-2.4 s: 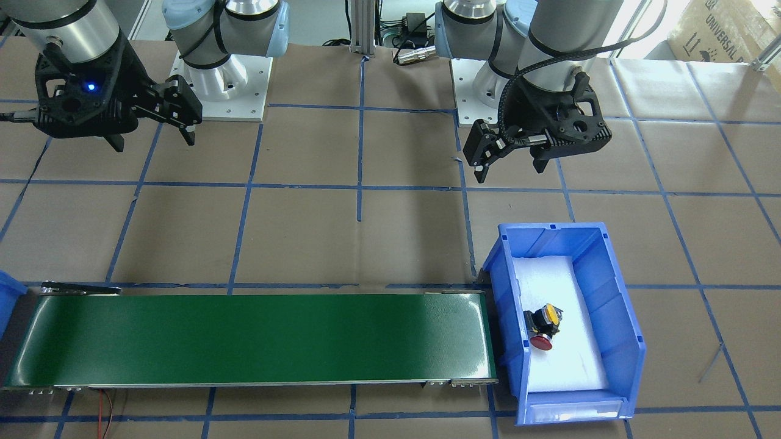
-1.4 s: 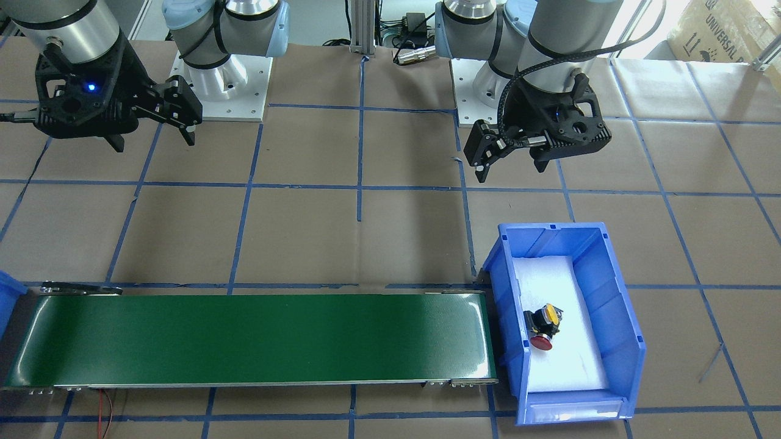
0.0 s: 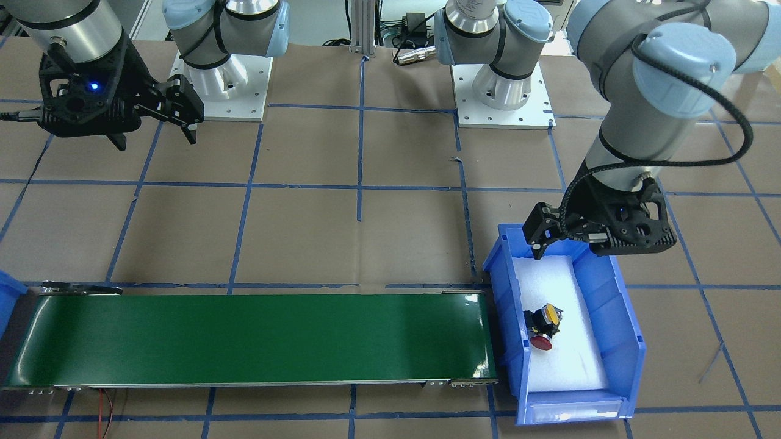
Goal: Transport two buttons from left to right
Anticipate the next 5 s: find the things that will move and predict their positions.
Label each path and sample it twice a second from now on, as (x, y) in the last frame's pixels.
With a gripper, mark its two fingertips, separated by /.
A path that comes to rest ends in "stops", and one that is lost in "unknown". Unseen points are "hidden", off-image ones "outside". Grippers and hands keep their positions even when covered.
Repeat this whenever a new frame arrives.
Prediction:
robot's left gripper: (594, 249)/(538, 252) (602, 274)/(545, 261) (593, 279)/(543, 250) (588, 305)/(544, 269) (587, 312)/(546, 275) (595, 316)/(556, 279) (587, 328)/(549, 291) (584, 335)/(546, 299) (575, 340)/(538, 303) stops

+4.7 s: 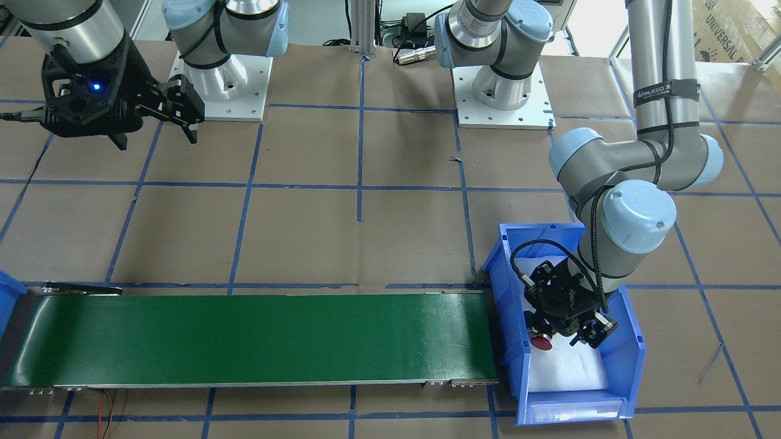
yellow-capped push button: (543, 318) (543, 318) (543, 318) (551, 311) (561, 300) (555, 291) (528, 285) (500, 279) (476, 281) (459, 305) (446, 320)
robot's left gripper: (573, 339)/(538, 305) (571, 339)/(537, 305) (567, 337)/(536, 306) (562, 334)/(535, 308) (568, 324)/(550, 309) (595, 280)/(575, 265) (586, 249)/(562, 237) (528, 249)/(504, 240) (491, 279)/(468, 273) (471, 314)/(449, 309) (491, 309)/(446, 300)

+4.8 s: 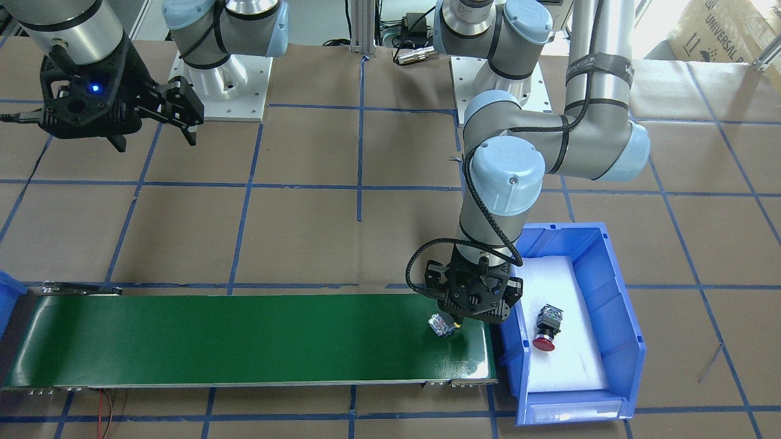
yellow-capped push button: (448, 321) (443, 318) (438, 314) (433, 311) (425, 311) (418, 311) (410, 311) (403, 311) (394, 311) (387, 311) (379, 311)
robot's left gripper: (481, 314)/(448, 307) (502, 302)/(448, 290) (545, 268)/(488, 261) (578, 235)/(519, 232) (586, 201)/(526, 201) (584, 200)/(525, 201) (580, 206)/(523, 207) (578, 214)/(521, 214) stops

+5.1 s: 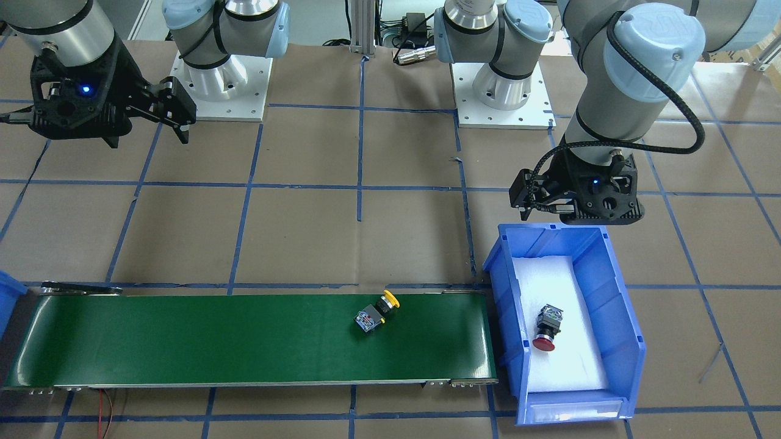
yellow-capped push button: (377, 311) (370, 311) (363, 311) (355, 312) (347, 312) (340, 312) (333, 312) (325, 312) (317, 312) (309, 312) (301, 312)
robot's right gripper: (184, 140)/(119, 144) (184, 144)/(118, 145) (185, 149)/(120, 147) (186, 157)/(125, 148) (195, 174)/(139, 162) (203, 197)/(156, 177) (214, 211)/(169, 189) (219, 221)/(176, 199) (241, 261)/(202, 236) (263, 325)/(223, 295) (271, 356)/(235, 323)

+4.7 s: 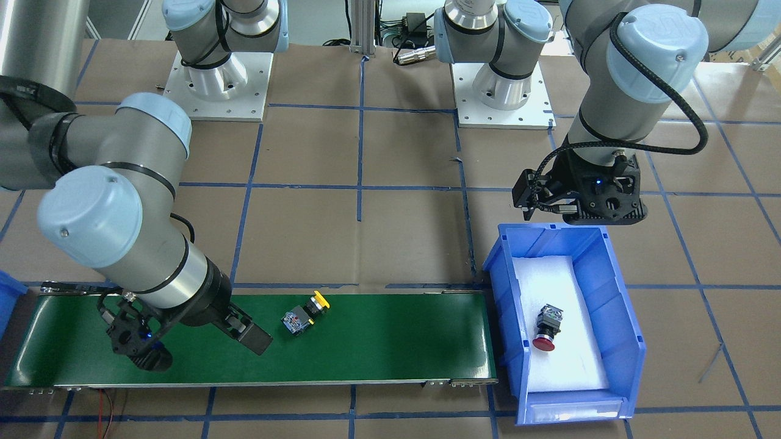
yellow-capped push button: (305, 312) (298, 313) (290, 313) (283, 313) (273, 312) (255, 309) (238, 306) hidden hidden hidden hidden
robot's left gripper: (585, 215)/(529, 217) (594, 214)/(538, 216) (594, 216)/(539, 218) (595, 214)/(539, 217) (601, 218)/(544, 218) (608, 220)/(550, 219) (616, 244)/(558, 240) (613, 282)/(559, 268) (603, 307)/(552, 284) (586, 341)/(540, 313) (579, 347)/(535, 319)
robot's right gripper: (266, 344)/(228, 313) (278, 355)/(242, 322) (292, 348)/(256, 317) (289, 340)/(254, 309) (287, 337)/(254, 308) (277, 332)/(252, 312) (243, 324)/(226, 314) (126, 323)/(104, 319) outside outside outside

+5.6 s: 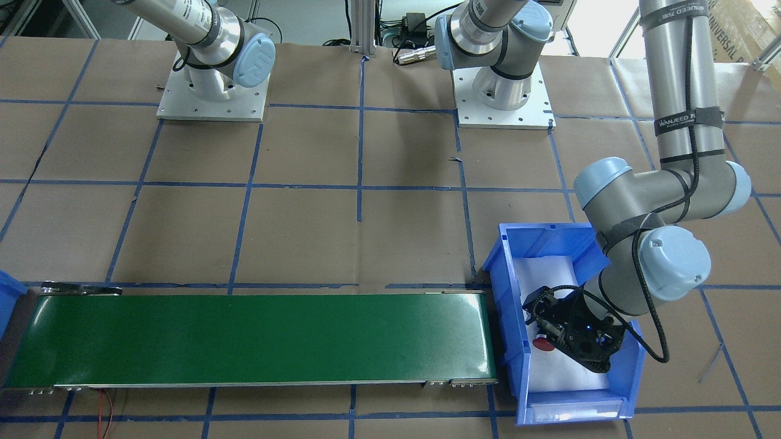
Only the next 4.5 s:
red-capped push button: (547, 328) (547, 328) (547, 329) (548, 330) (552, 334) (563, 325) (576, 311) (562, 302) (538, 295) (525, 291)
robot's left gripper: (573, 348)/(530, 321) (570, 349)/(530, 323) (570, 345)/(534, 322) (573, 343)/(540, 322) (569, 342)/(540, 324) (573, 339)/(554, 328) (588, 322)/(566, 311) (575, 286)/(551, 277) (548, 281)/(523, 276) (521, 298)/(497, 295)

